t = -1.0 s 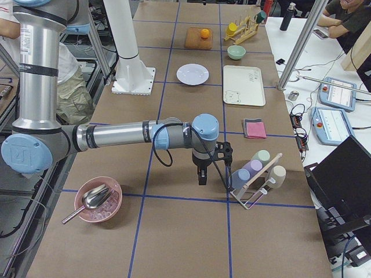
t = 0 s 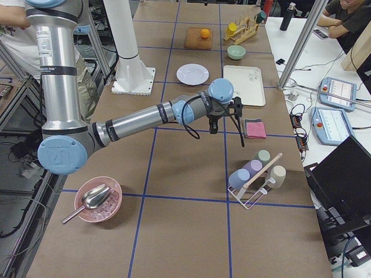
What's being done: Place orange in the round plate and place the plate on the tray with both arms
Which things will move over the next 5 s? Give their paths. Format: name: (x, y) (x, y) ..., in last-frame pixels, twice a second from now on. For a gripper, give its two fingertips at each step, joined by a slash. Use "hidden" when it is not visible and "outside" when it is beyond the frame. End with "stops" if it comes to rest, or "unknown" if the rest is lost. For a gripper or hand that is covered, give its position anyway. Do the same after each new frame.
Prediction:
orange: (205, 34) (205, 34) (205, 34) (205, 34) (205, 34) (205, 34) (205, 34) (205, 34) (202, 43) (200, 52) (198, 61)
left gripper: (213, 134)/(213, 132) (208, 117)/(208, 116) (200, 108)/(200, 106) (197, 103)/(197, 101) (193, 98)/(193, 95) (190, 93)/(190, 90) (190, 90)/(190, 86) (191, 86)/(191, 82) (191, 85)/(191, 81) stops
right gripper: outside (207, 11)/(207, 9) (207, 20)/(207, 18) (207, 25)/(207, 22) (207, 29)/(207, 27) (207, 33)/(207, 30) (206, 35)/(206, 31) (205, 36)/(205, 32) (202, 45)/(202, 41) (200, 54)/(200, 50) (198, 63)/(198, 59)

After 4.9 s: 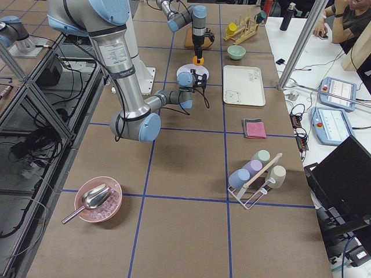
orange: (198, 60) (198, 64) (197, 68) (196, 69) (195, 60) (207, 62) (223, 67) (239, 72) (244, 75) (243, 76) hidden
round white plate: (192, 74) (193, 73) (193, 71) (193, 69) (195, 64) (207, 66) (222, 71) (236, 75) (241, 78) stops
left gripper: (192, 83)/(192, 81) (192, 81)/(192, 79) (192, 79)/(192, 77) (192, 76)/(192, 74) (194, 70)/(194, 69) (204, 71)/(204, 69) (216, 73)/(217, 71) (229, 75)/(230, 73) (233, 84)/(234, 82) (233, 97)/(232, 95) (238, 112)/(238, 110)
right gripper: (198, 63)/(198, 58) (197, 64)/(197, 60) (196, 65)/(196, 62) (196, 65)/(196, 61) (200, 53)/(200, 50) (202, 46)/(202, 43) (205, 40)/(205, 37) (207, 34)/(207, 31) (207, 29)/(207, 27) (207, 24)/(207, 22) (204, 14)/(204, 12)

